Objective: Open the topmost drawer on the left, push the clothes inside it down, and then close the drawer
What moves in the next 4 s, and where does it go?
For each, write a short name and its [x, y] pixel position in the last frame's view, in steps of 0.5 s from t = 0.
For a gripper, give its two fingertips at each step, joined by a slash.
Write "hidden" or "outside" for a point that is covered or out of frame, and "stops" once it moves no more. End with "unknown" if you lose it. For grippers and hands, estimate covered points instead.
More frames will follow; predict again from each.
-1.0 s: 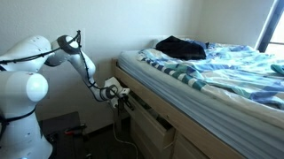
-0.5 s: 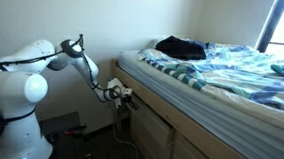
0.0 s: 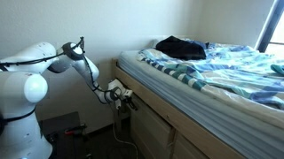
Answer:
gripper: [137, 109]/[137, 109] [137, 109]/[137, 109] [138, 109]/[138, 109] [141, 108]/[141, 108] [138, 109]/[138, 109] [126, 111]/[126, 111] [117, 110]/[117, 110] [113, 104]/[113, 104] [110, 99]/[110, 99]

